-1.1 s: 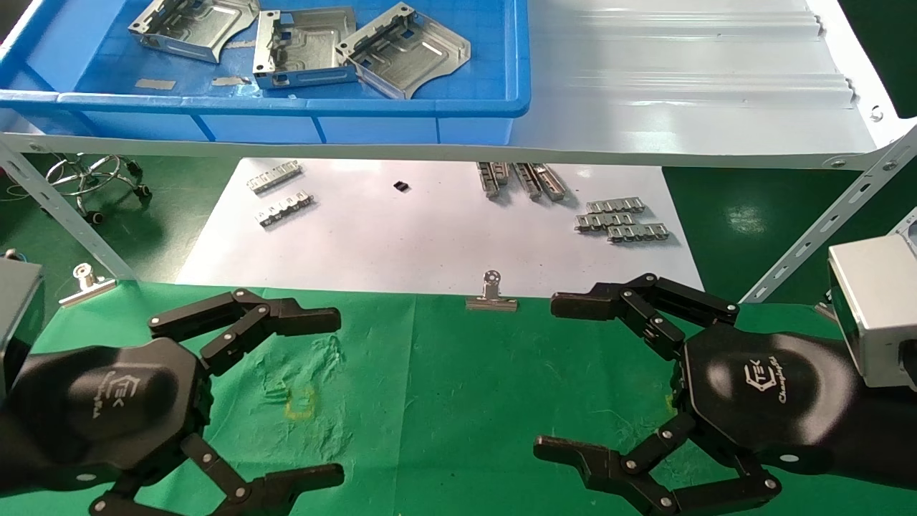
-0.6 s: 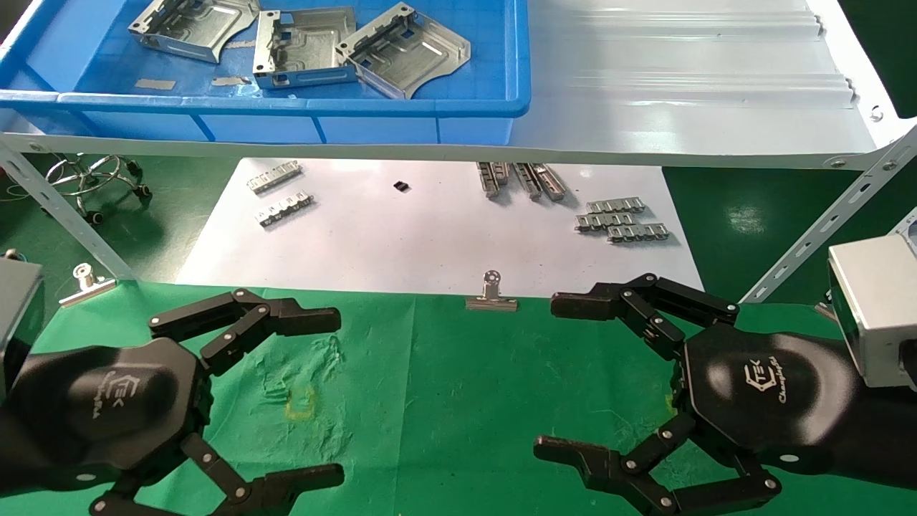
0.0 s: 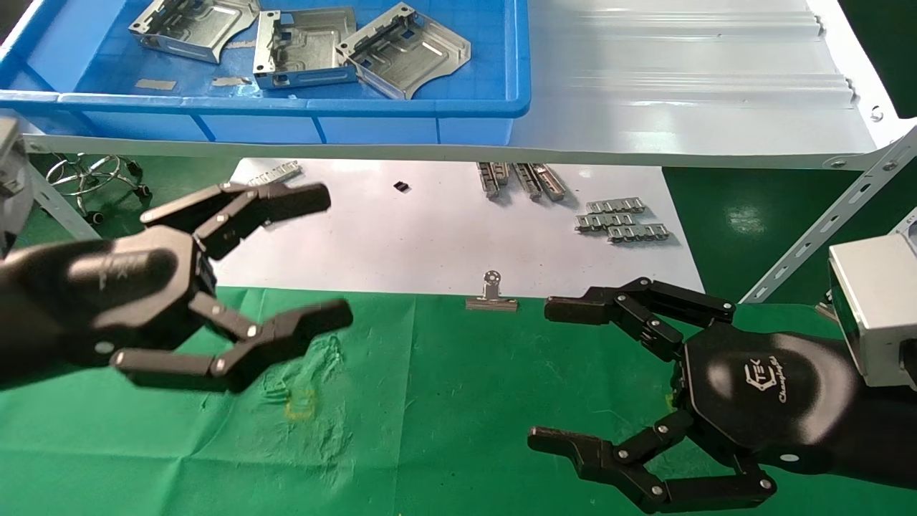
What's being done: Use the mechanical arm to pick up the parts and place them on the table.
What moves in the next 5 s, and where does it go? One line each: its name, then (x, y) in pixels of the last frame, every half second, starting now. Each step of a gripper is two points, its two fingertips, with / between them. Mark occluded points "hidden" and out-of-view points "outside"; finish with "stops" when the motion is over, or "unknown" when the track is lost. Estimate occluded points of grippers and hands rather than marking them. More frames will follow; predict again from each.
silver stamped metal bracket: (193, 24) (193, 24) (193, 24) (193, 24) (193, 24) (193, 24) (195, 23) (194, 15) (191, 1) (244, 28) (297, 55)
robot's left gripper: (324, 314)/(308, 220) (320, 92)/(282, 40) (269, 29)/outside (226, 17)/outside (190, 14)/outside (181, 16)/outside (174, 22)/(124, 4) (165, 21)/(142, 13) outside outside (245, 9)/outside
robot's right gripper: (495, 447)/(507, 319) (483, 422)/(493, 335) (478, 391)/(482, 359) (478, 378)/(479, 371) stops

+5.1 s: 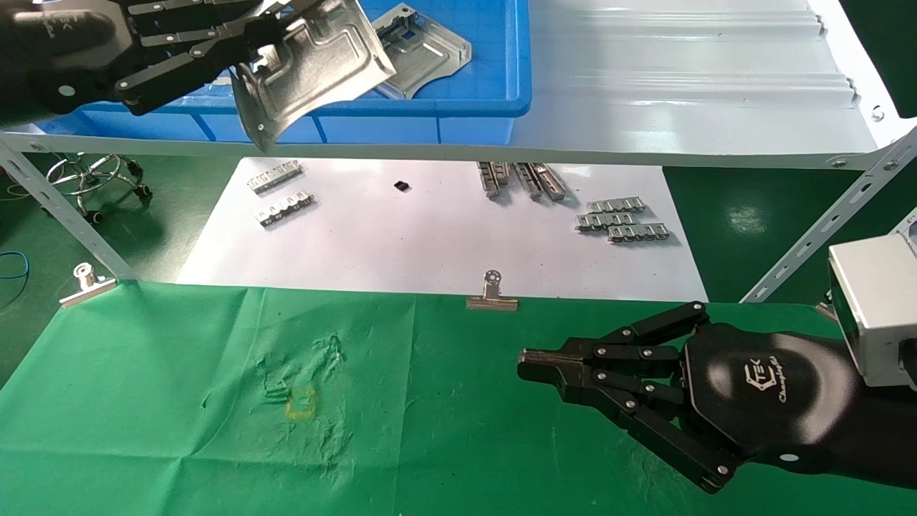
silver stamped metal bracket: (308, 60) (314, 214) (297, 383) (289, 457) (292, 440) (295, 424) stops
robot's left gripper: (253, 33)/(246, 21) (270, 181)/(267, 167) (271, 360)/(272, 346) (268, 423)/(270, 411) (274, 406)/(275, 395) (279, 400)/(280, 389) (280, 393)/(282, 370) (292, 384)/(291, 330) (305, 397)/(301, 319) (313, 411)/(310, 319) (314, 436)/(313, 330)
robot's right gripper: (478, 378)/(478, 371) (478, 378)/(478, 371) (478, 378)/(478, 371) (478, 378)/(478, 371) (478, 378)/(478, 371) (478, 378)/(478, 371) (478, 378)/(478, 371) (478, 378)/(479, 371) (478, 392)/(482, 358) (484, 423)/(493, 334) (495, 447)/(506, 319)

